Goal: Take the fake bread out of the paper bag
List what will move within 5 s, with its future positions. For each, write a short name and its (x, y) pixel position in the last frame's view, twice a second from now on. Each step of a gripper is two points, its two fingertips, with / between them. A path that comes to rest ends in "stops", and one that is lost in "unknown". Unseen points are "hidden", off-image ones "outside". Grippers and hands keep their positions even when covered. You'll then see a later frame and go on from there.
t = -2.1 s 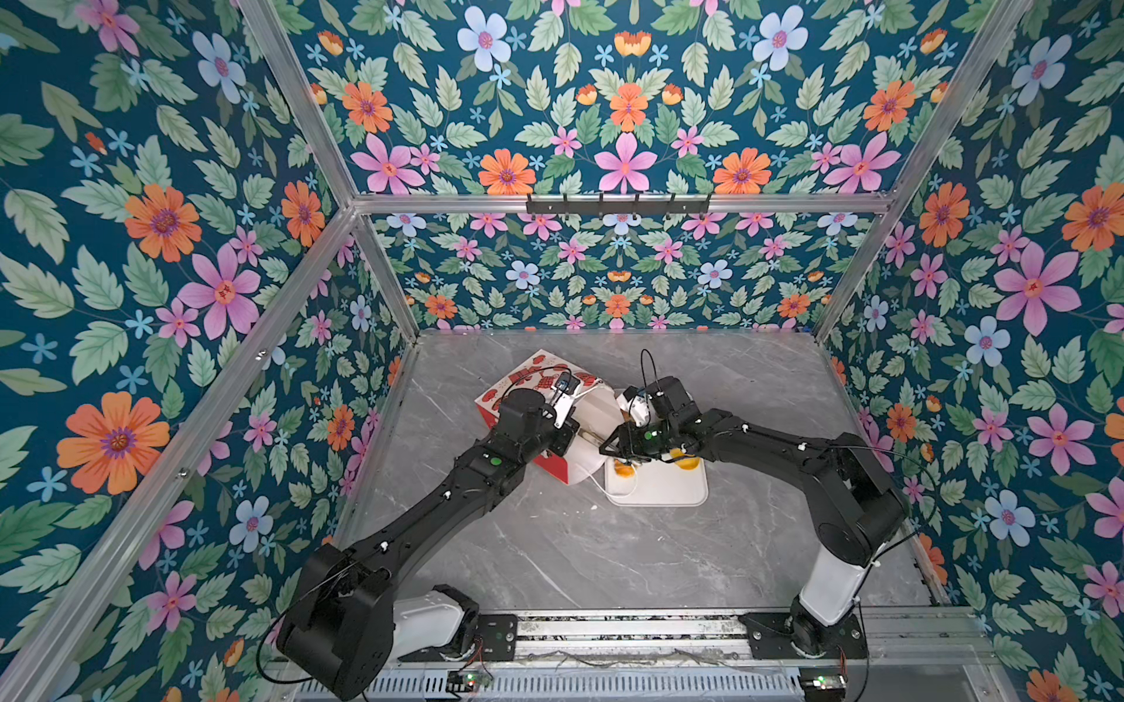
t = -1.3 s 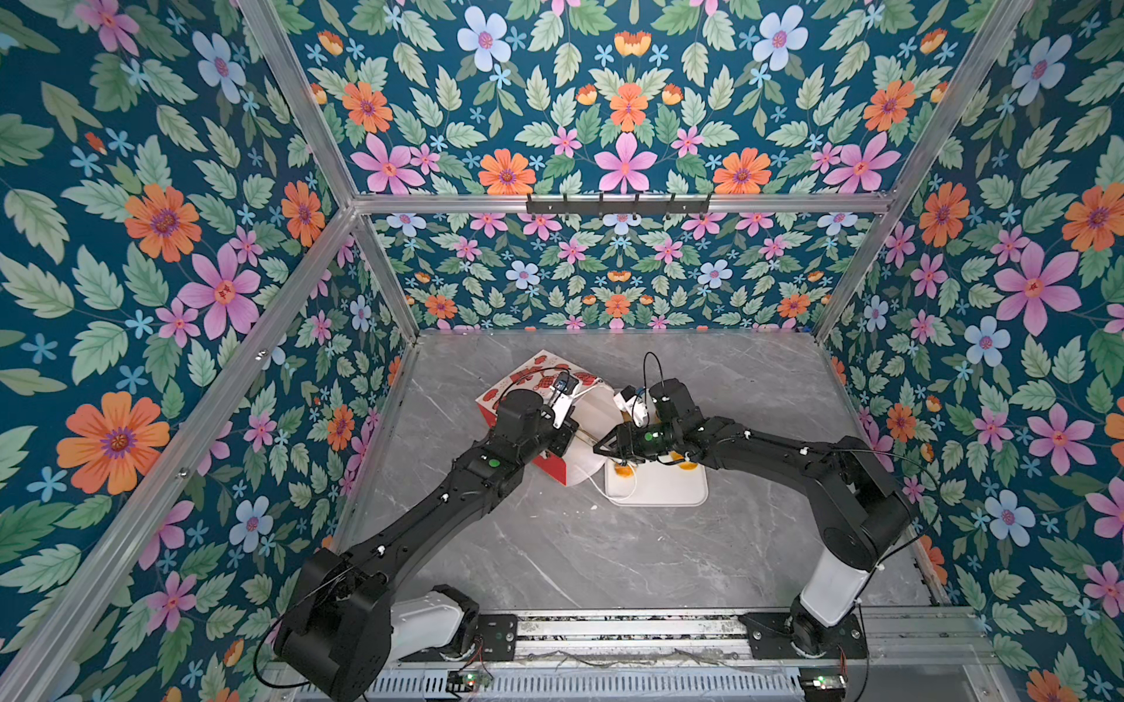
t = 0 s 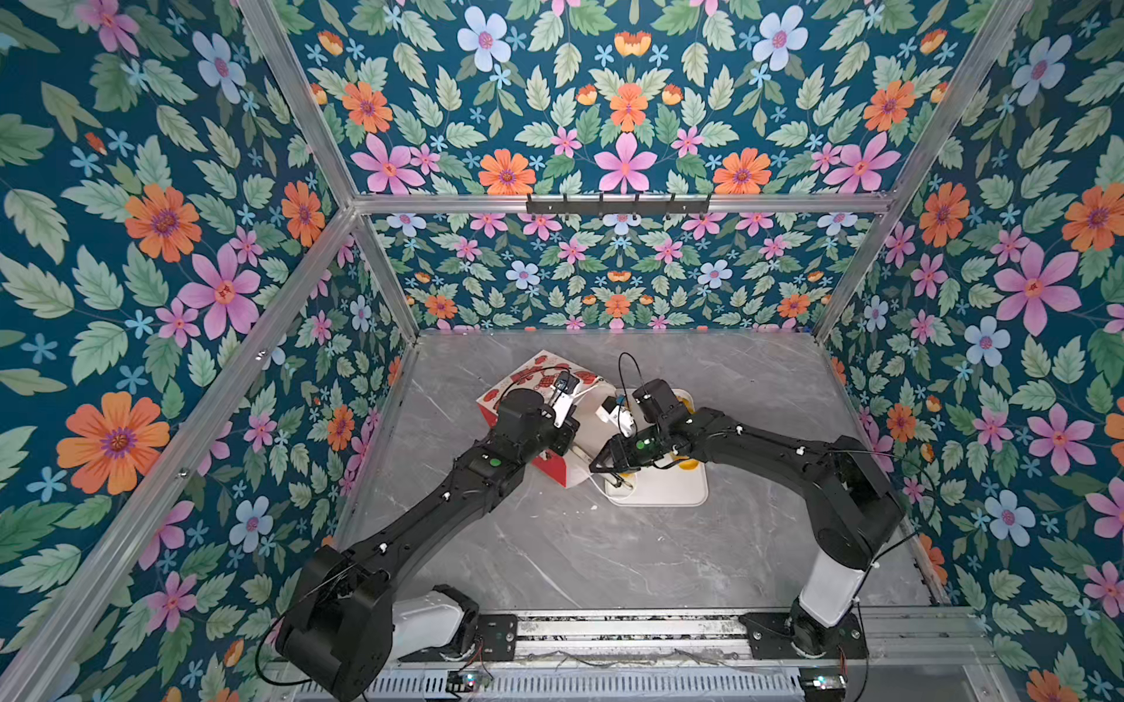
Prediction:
metal tongs with white tips: (578, 446) (602, 450) (627, 458) (662, 469) (690, 471) (697, 470) (695, 477) stops
yellow fake croissant: hidden hidden (584, 425) (616, 433) (642, 434) (653, 446) (659, 468) (657, 467) stops
robot's right gripper: (591, 468)/(596, 467) (616, 471)/(621, 471) (639, 482)/(645, 482) (681, 501)/(687, 500) (707, 499)/(715, 497) (713, 499)/(720, 498) (708, 506)/(716, 505) (702, 508)/(716, 506) (708, 500)/(723, 498) (705, 510)/(720, 508) (701, 510)/(711, 509)

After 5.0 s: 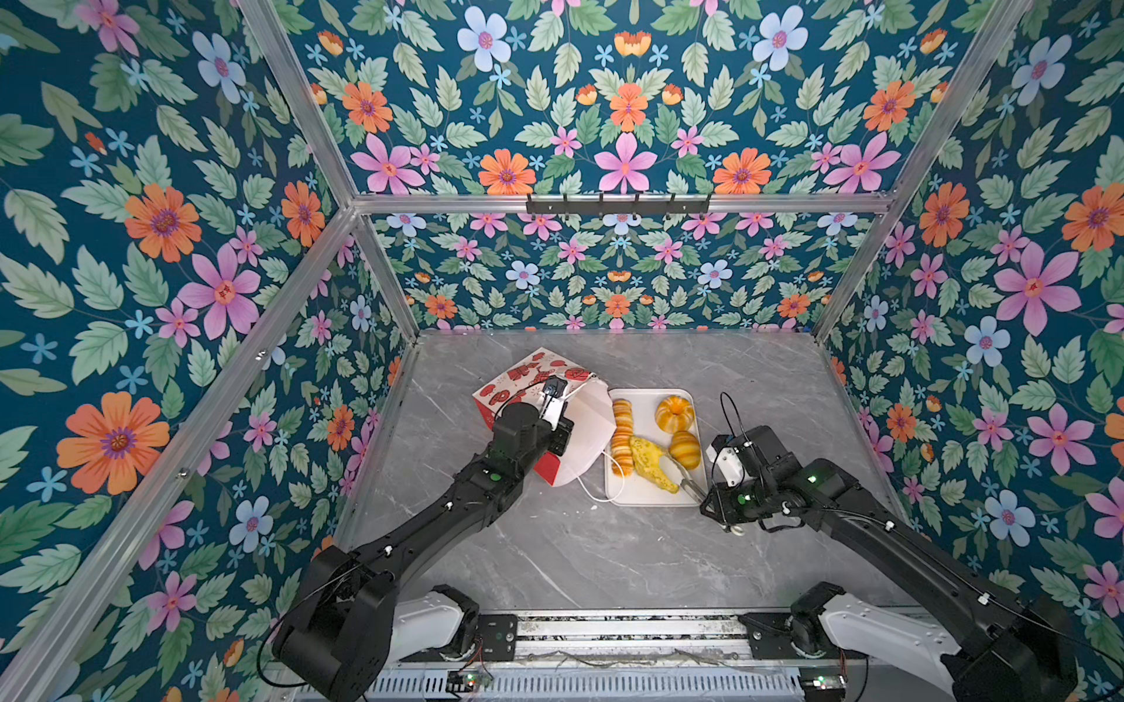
metal tongs with white tips: (687, 481) (695, 467) (692, 451) (689, 450) (667, 451) (656, 464) (657, 471) (664, 468) (664, 466) (665, 464) (673, 469)
yellow fake croissant: (652, 463) (658, 440) (657, 433) (663, 422) (652, 431) (644, 439) stops
robot's right gripper: (701, 510)/(711, 510) (711, 488)/(721, 486) (708, 480)/(717, 473) (704, 470)/(712, 462) (687, 483)/(695, 475) (678, 503)/(686, 496) (665, 518)/(682, 505) (685, 494)/(704, 488) (673, 497)/(690, 493) (672, 497)/(685, 494) (685, 494)/(695, 491)

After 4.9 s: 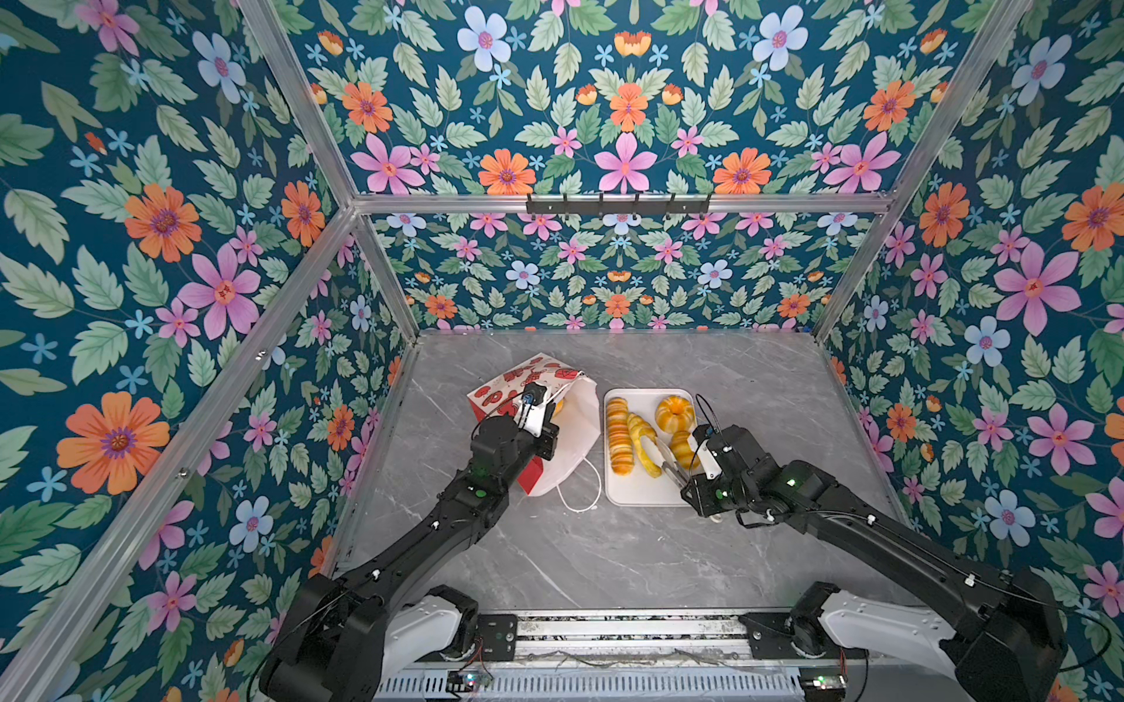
metal tongs with white tips: (673, 469) (677, 471) (677, 471) (671, 470) (633, 455) (596, 443) (585, 427) (577, 420) (580, 420) (578, 419) (568, 416)
robot's left gripper: (553, 405)/(553, 405) (553, 406)/(553, 406) (553, 407)/(553, 407) (553, 407)/(553, 407) (556, 402)/(556, 402) (563, 400)/(563, 400) (569, 407)/(569, 407) (580, 409)/(580, 409) (579, 407)/(579, 407) (570, 390)/(570, 390) (572, 393)/(572, 393)
robot's right gripper: (682, 495)/(693, 493) (691, 497)/(702, 495) (681, 508)/(695, 506) (680, 503)/(695, 501) (642, 483)/(655, 478) (603, 463)/(616, 459) (604, 445)/(616, 443) (596, 437)/(609, 437) (596, 436)/(608, 437) (591, 438)/(604, 440) (581, 430)/(594, 432)

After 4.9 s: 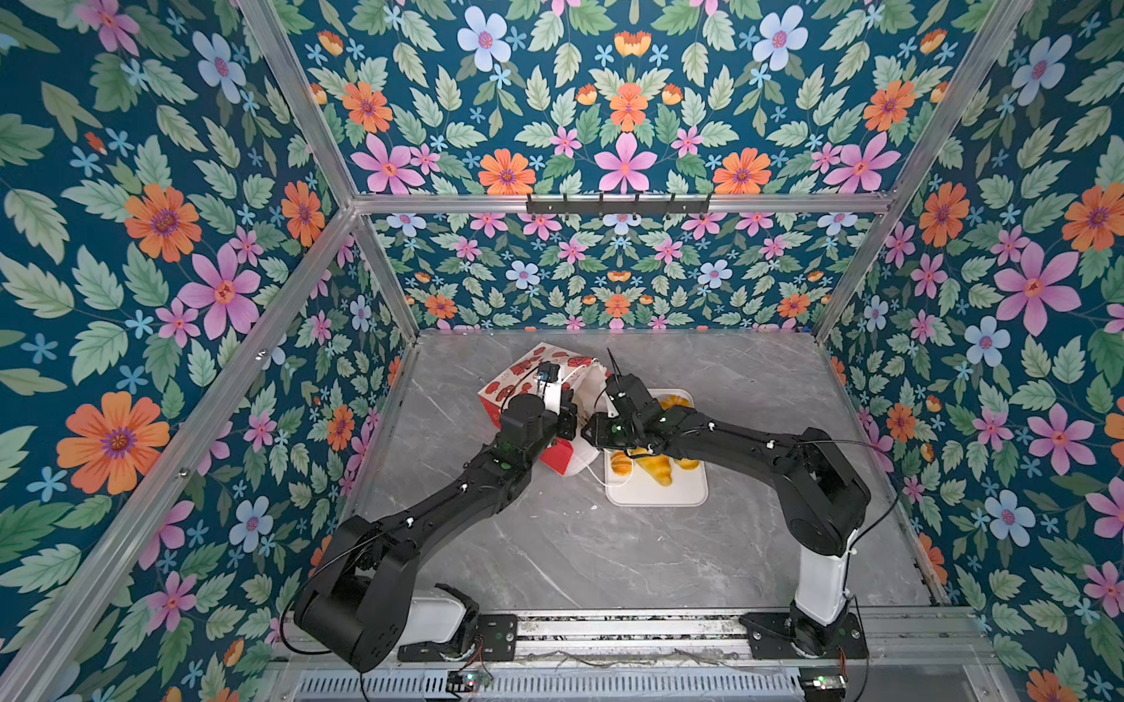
metal tongs with white tips: (571, 416) (559, 414) (567, 414) (590, 421) (612, 431) (643, 432) (677, 422) (668, 413) stops
tan fake bagel: hidden hidden hidden hidden (583, 412) (609, 411) (648, 398) stops
robot's right gripper: (583, 432)/(596, 433) (579, 430)/(590, 431) (584, 433)/(593, 434) (600, 445)/(609, 445) (622, 456)/(631, 455) (650, 463)/(660, 463) (691, 450)/(702, 450) (677, 437)/(687, 437) (684, 440)/(694, 440) stops

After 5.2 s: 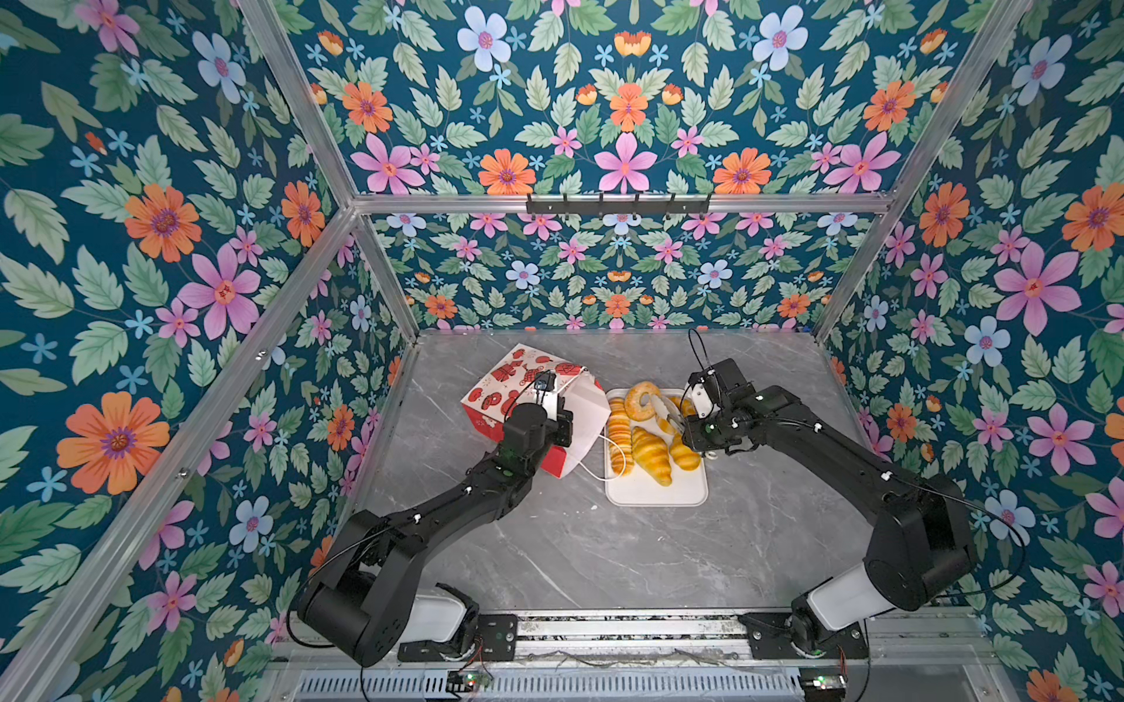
metal tongs with white tips: (669, 416) (674, 409) (672, 404) (654, 410) (642, 416) (643, 407) (645, 397) (646, 396) (645, 387) (647, 400) (645, 412)
robot's right gripper: (685, 440)/(696, 439) (688, 434)/(700, 433) (688, 428)/(701, 428) (652, 426)/(663, 426) (658, 439)/(667, 439) (654, 418)/(663, 418) (652, 415)/(660, 415) (660, 426)/(668, 426) (654, 406)/(662, 407) (654, 422)/(662, 423) (661, 429)/(668, 431)

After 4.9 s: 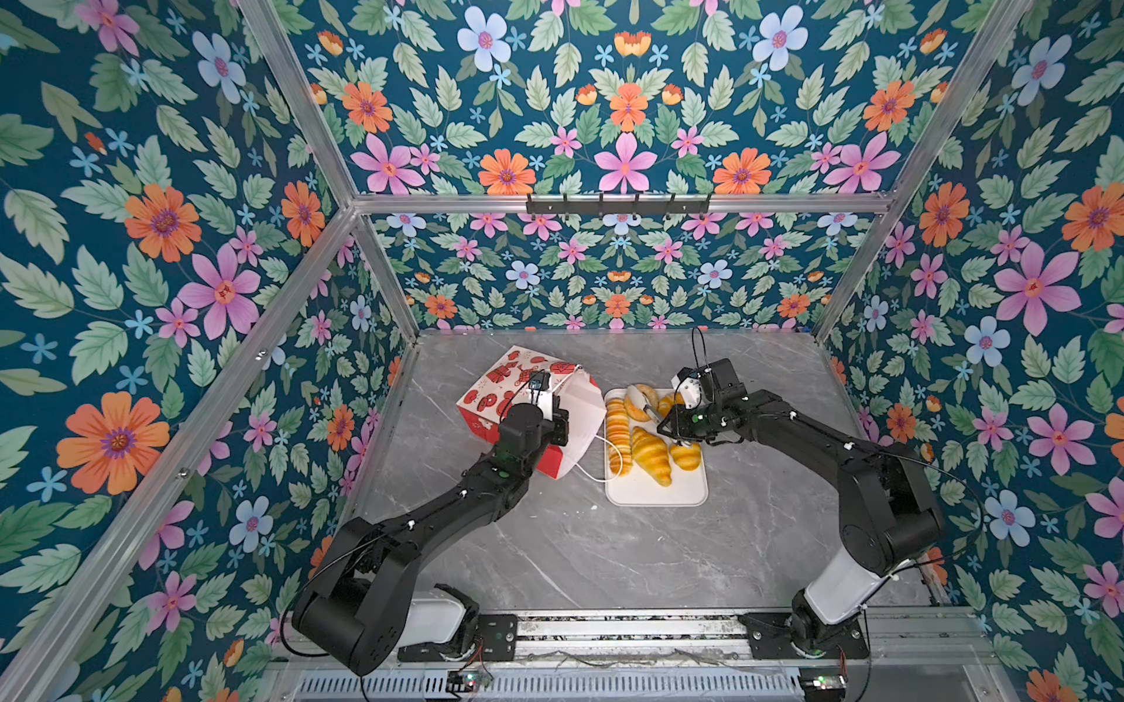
metal tongs with white tips: (648, 411) (632, 417) (616, 424) (626, 425) (611, 430) (581, 433) (580, 428) (576, 421) (572, 420) (569, 423) (580, 426)
robot's right gripper: (660, 429)/(667, 431) (655, 420)/(662, 420) (619, 446)/(625, 446) (648, 443)/(656, 442) (617, 460)/(624, 459) (592, 452)/(601, 453) (595, 444)/(605, 447) (590, 435)/(600, 439) (585, 437)/(595, 440) (585, 440)/(592, 442) (607, 454)/(614, 455)

